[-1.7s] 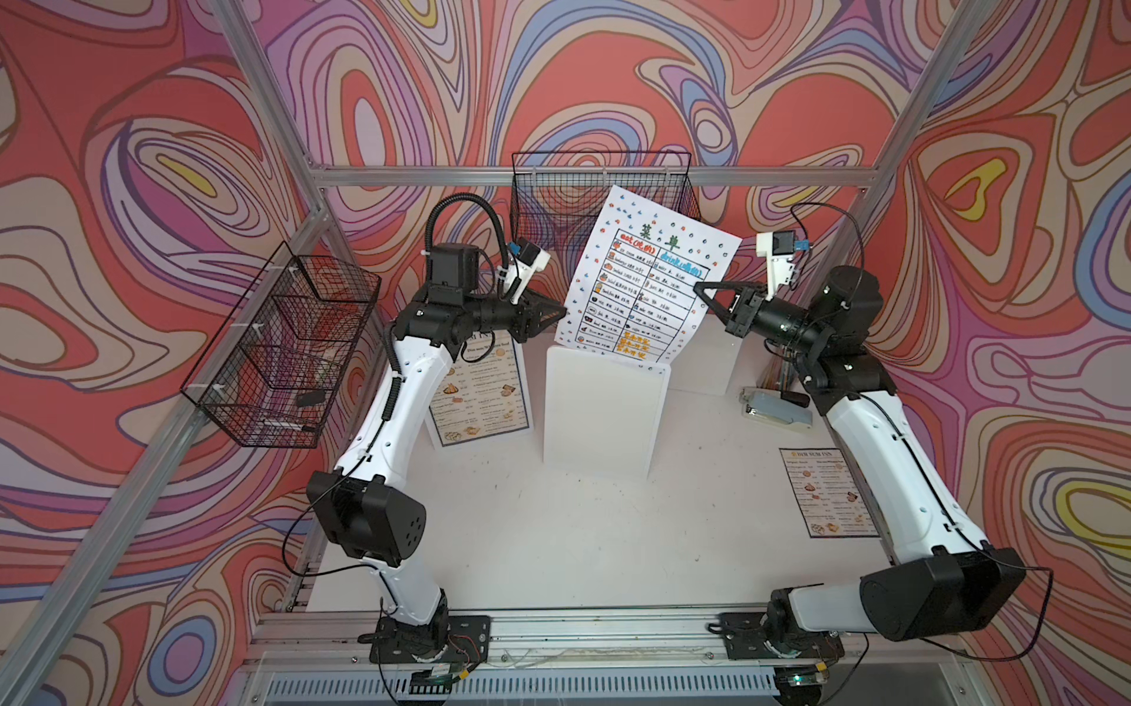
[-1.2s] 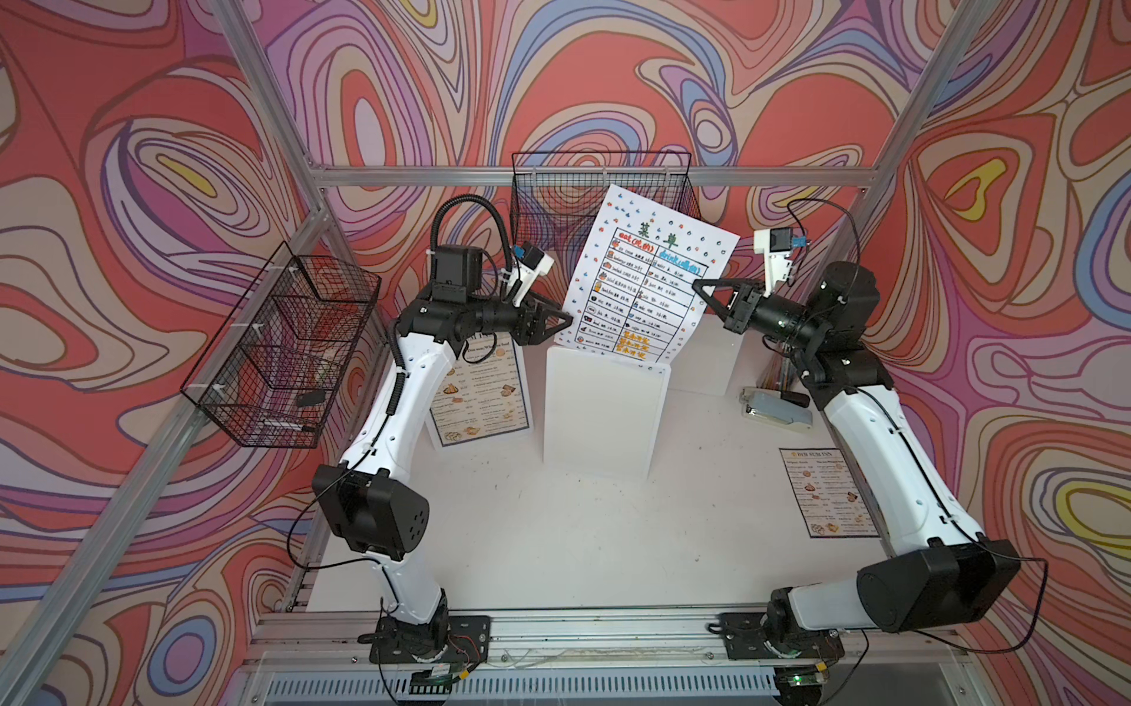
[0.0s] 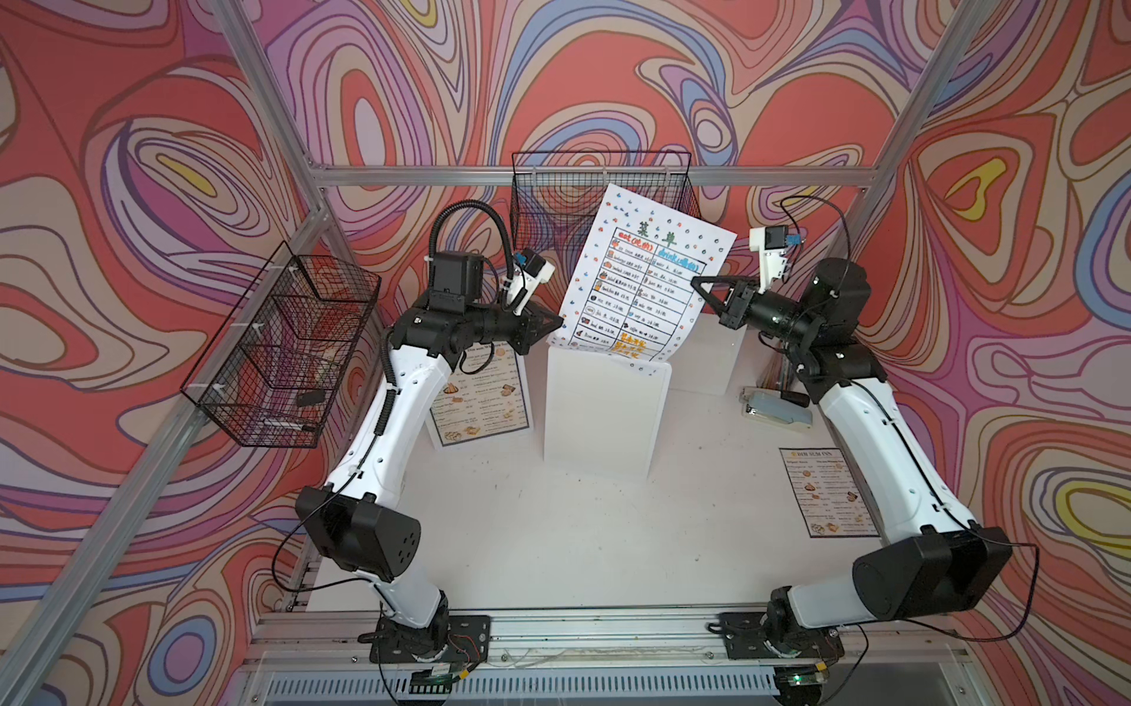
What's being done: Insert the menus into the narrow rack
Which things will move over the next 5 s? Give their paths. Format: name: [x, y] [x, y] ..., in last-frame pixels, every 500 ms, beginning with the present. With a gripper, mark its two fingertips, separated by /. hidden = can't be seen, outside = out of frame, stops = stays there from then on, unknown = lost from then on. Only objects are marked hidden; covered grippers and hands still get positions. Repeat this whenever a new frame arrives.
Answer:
robot's right gripper: [694, 280]/[694, 280] [693, 281]/[693, 281] [695, 280]/[695, 280] [696, 286]/[696, 286] [693, 281]/[694, 281] [692, 274]/[692, 274] [690, 279]/[690, 279] [688, 290]/[688, 290] [691, 291]/[691, 291] [684, 303]/[684, 303] [685, 301]/[685, 301]

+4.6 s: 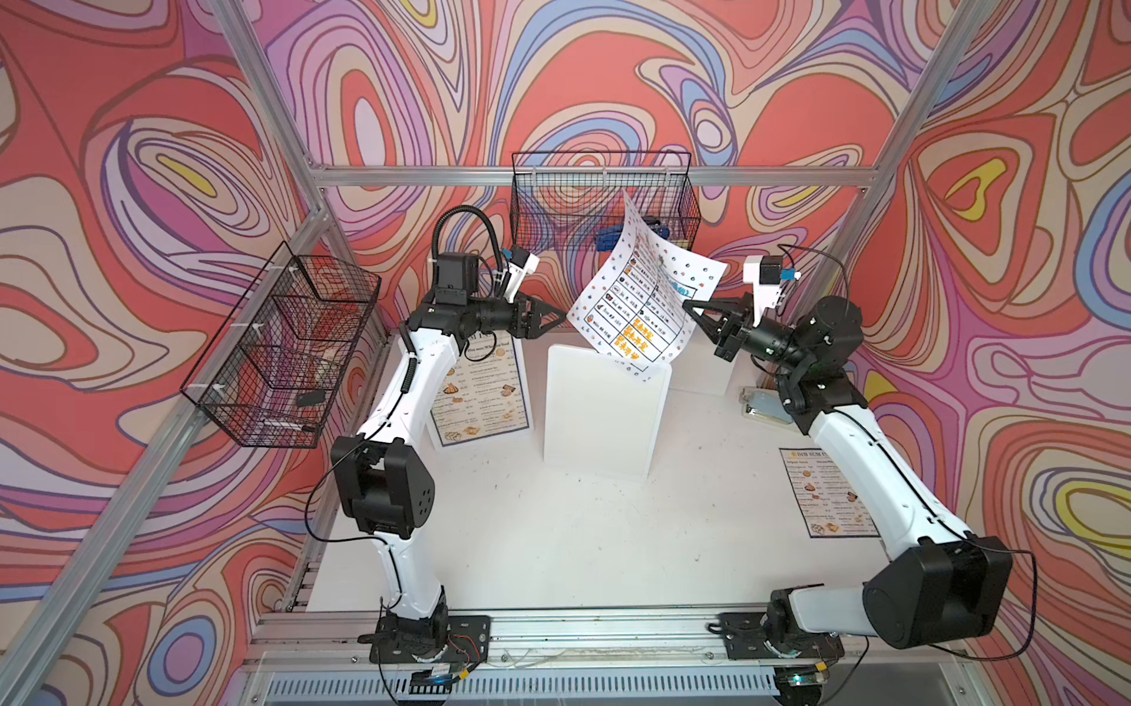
robot's left gripper: [552, 309]/[567, 316] [568, 313]/[579, 319] [575, 320]/[576, 320] [568, 316]/[569, 316] [569, 322]/[570, 322] [571, 316]/[572, 316] [568, 320]/[569, 321] [554, 329]/[585, 347] [542, 316]/[572, 334] [555, 321]/[572, 330] [565, 324]/[567, 325]

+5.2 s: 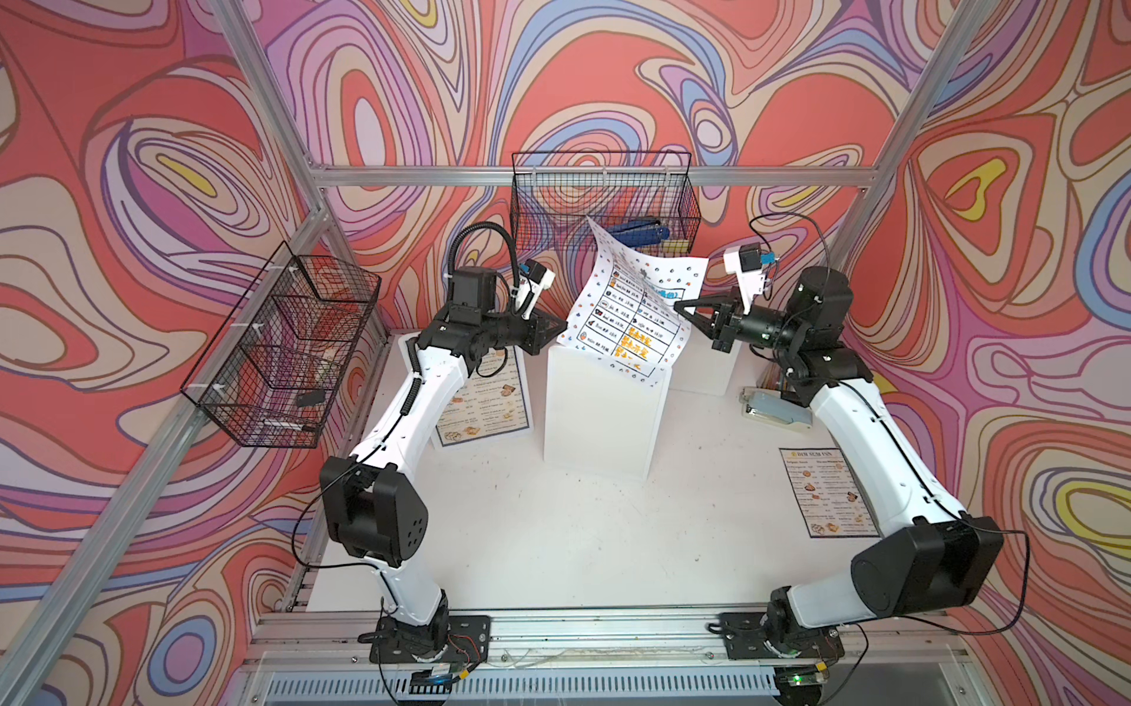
robot's left gripper: [566, 325]/[568, 326] [569, 325]/[570, 326] [567, 337]/[568, 337] [564, 333]/[564, 334] [561, 328]/[562, 329] [556, 336]/[556, 337] [558, 338]/[558, 338] [555, 346]/[557, 347] [544, 341]/[560, 351] [555, 331]/[560, 334] [555, 342]/[556, 343]
robot's right gripper: [675, 305]/[675, 305] [675, 305]/[675, 304] [675, 304]/[676, 304] [676, 301]/[676, 300] [668, 297]/[668, 296] [672, 283]/[672, 283] [668, 282]/[669, 282] [668, 282]/[668, 282] [656, 287]/[656, 287] stops

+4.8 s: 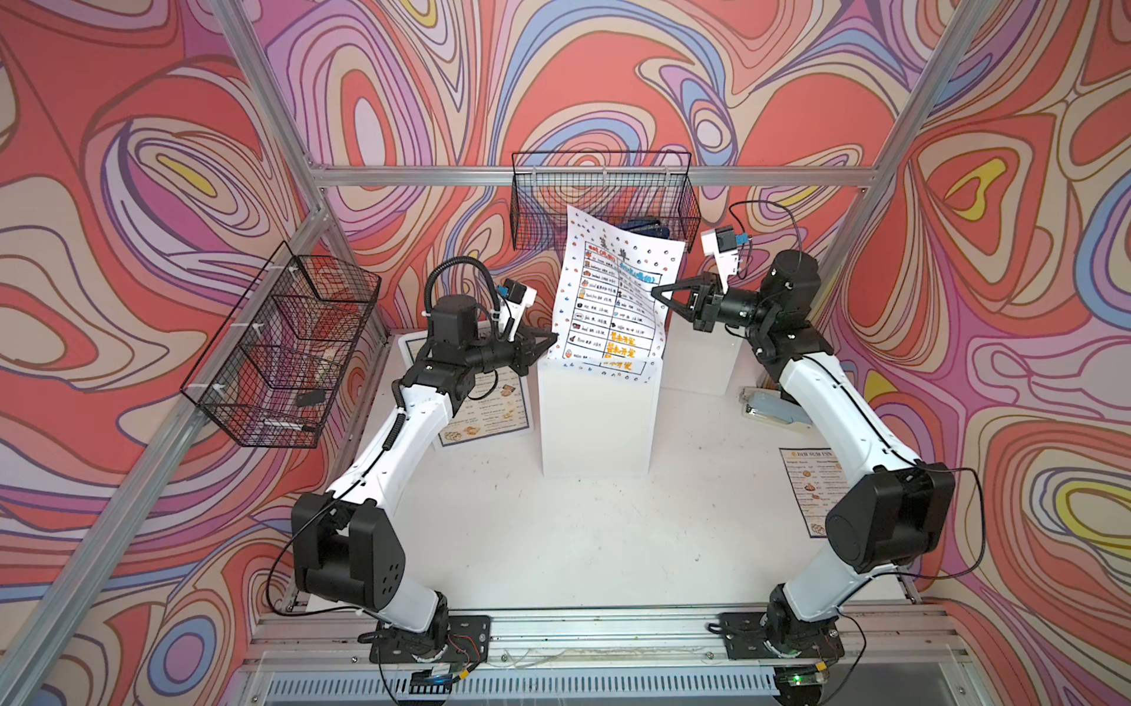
white dotted menu sheet: [613, 298] [611, 298] [613, 289] [610, 291] [607, 294] [604, 297] [610, 298] [623, 297] [632, 288] stops
robot's left gripper: [557, 337]/[558, 338] [554, 344]/[555, 344] [552, 342]/[553, 342] [549, 347]/[550, 347] [543, 351]/[544, 351] [551, 351]/[551, 351] [541, 356]/[542, 357] [558, 349]/[559, 349] [568, 343]/[569, 343] [568, 348]/[569, 348] [571, 337]/[572, 338]
robot's right gripper: [652, 291]/[652, 291] [651, 290]/[652, 290] [656, 277]/[656, 277] [655, 276]/[655, 276] [651, 271]/[651, 271] [649, 267]/[649, 266] [646, 268]/[646, 268] [660, 263]/[660, 263] [680, 260]/[679, 259] stops

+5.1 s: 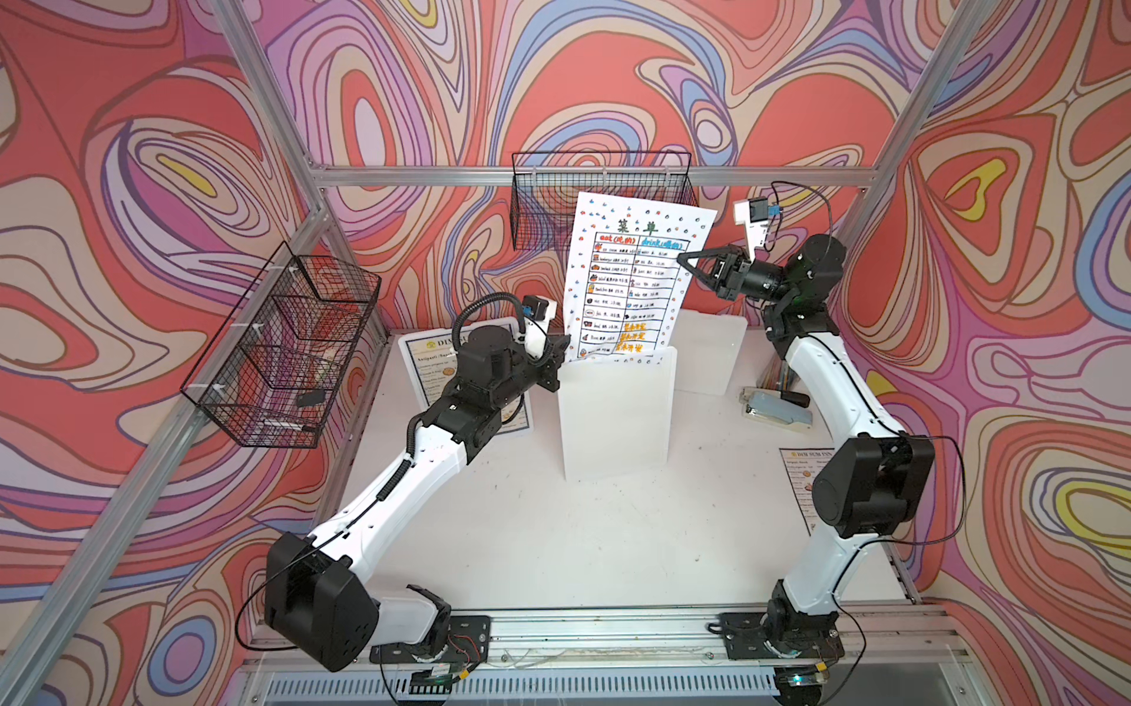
robot's right gripper: [679, 257]/[679, 256] [680, 251]/[680, 251] [679, 254]/[679, 254] [679, 256]/[679, 255] [681, 252]/[681, 252] [679, 263]/[680, 262] [677, 266]/[677, 266] [664, 270]/[664, 270] stops

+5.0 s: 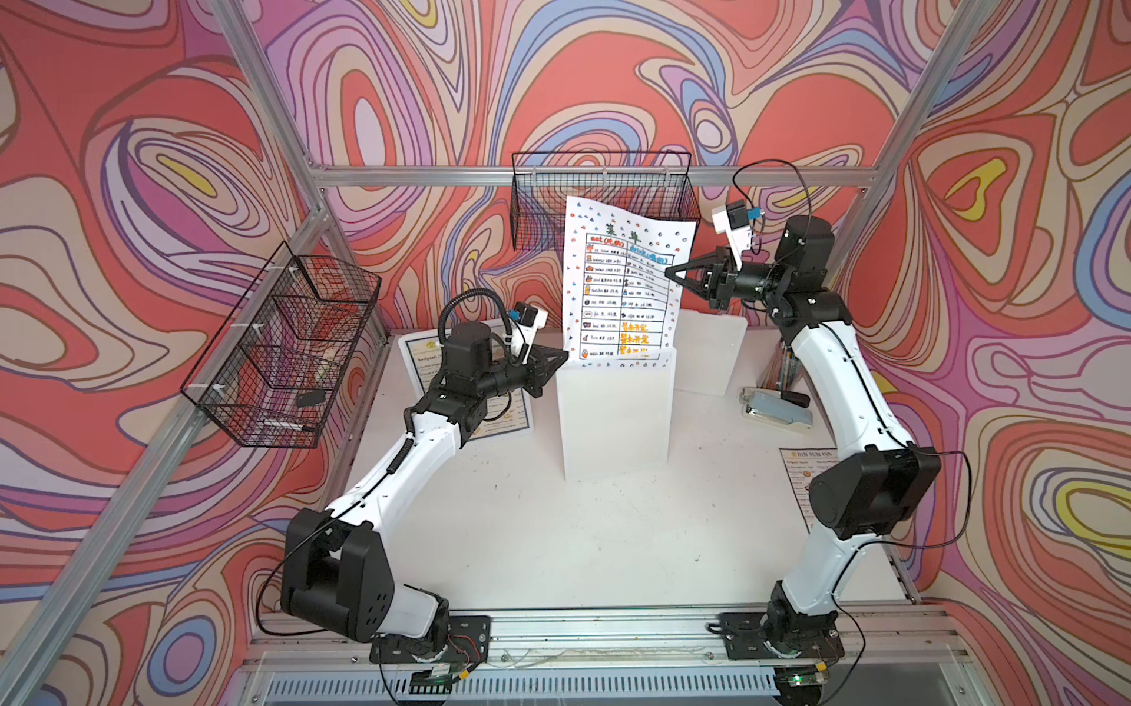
white dotted menu sheet: [624, 286] [620, 288] [620, 286] [619, 286] [619, 289] [617, 295] [610, 298] [610, 300] [594, 316] [599, 335] [592, 332]
robot's left gripper: [567, 354]/[568, 355] [561, 358]/[562, 358] [558, 357]/[565, 361] [557, 360]/[563, 363] [563, 364]/[564, 364] [546, 367]/[568, 377] [554, 316]/[574, 326] [566, 326]/[567, 326] [559, 352]/[560, 353] [565, 372]/[566, 372] [559, 370]/[560, 370]
robot's right gripper: [667, 271]/[667, 271] [668, 270]/[668, 270] [668, 266]/[668, 265] [664, 264]/[664, 264] [663, 266]/[663, 266] [662, 271]/[662, 270] [652, 274]/[652, 274] [655, 281]/[656, 278] [702, 303]/[712, 299] [680, 348]/[689, 351] [637, 351]/[646, 351]

